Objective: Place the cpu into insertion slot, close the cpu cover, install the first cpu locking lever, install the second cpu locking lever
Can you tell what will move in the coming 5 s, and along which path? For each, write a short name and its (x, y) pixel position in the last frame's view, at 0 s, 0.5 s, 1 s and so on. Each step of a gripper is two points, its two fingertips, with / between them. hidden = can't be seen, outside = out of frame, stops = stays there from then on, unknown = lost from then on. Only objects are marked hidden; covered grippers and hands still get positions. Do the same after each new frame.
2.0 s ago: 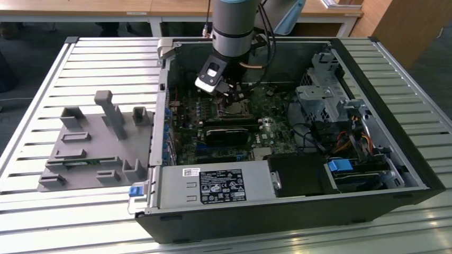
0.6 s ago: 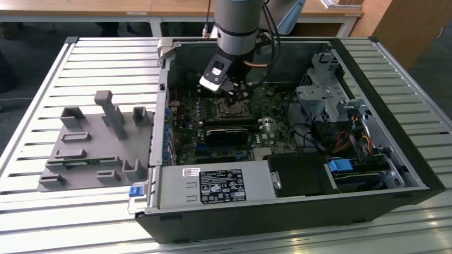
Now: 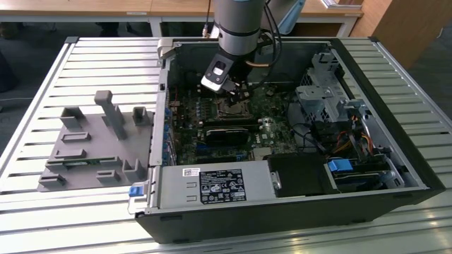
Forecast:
gripper: (231, 107)/(231, 106) (231, 106)/(231, 106) (232, 104)/(231, 104) (232, 100)/(232, 100) (233, 95)/(232, 95) stops

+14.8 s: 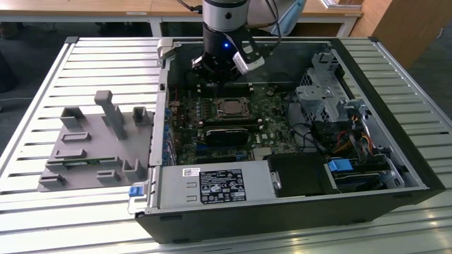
gripper: (220, 95)/(220, 95) (217, 95)/(216, 95) (212, 95)/(212, 95) (209, 93)/(209, 93) (207, 91)/(207, 91) (207, 91)/(206, 91) (206, 89)/(206, 89) (206, 88)/(206, 88) (207, 88)/(207, 88) stops

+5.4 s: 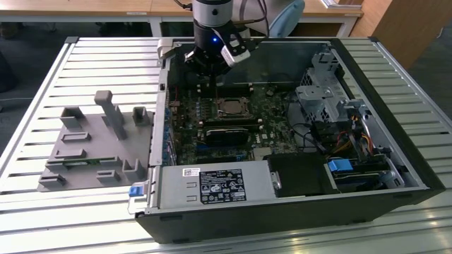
thin metal cpu locking lever: (216, 92) (218, 91) (222, 92) (226, 92) stops
gripper: (212, 88)/(212, 88) (215, 88)/(215, 88) (218, 87)/(217, 87) (221, 87)/(221, 87) (225, 87)/(225, 87) stops

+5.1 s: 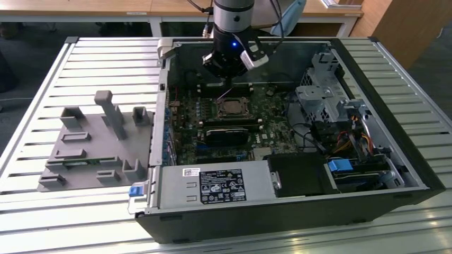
gripper: (227, 88)/(227, 88) (227, 88)/(227, 88) (227, 89)/(227, 89) (227, 89)/(227, 89) (227, 89)/(227, 89) (228, 88)/(228, 89) (230, 89)/(230, 89) (231, 89)/(231, 89) (233, 90)/(233, 90) stops

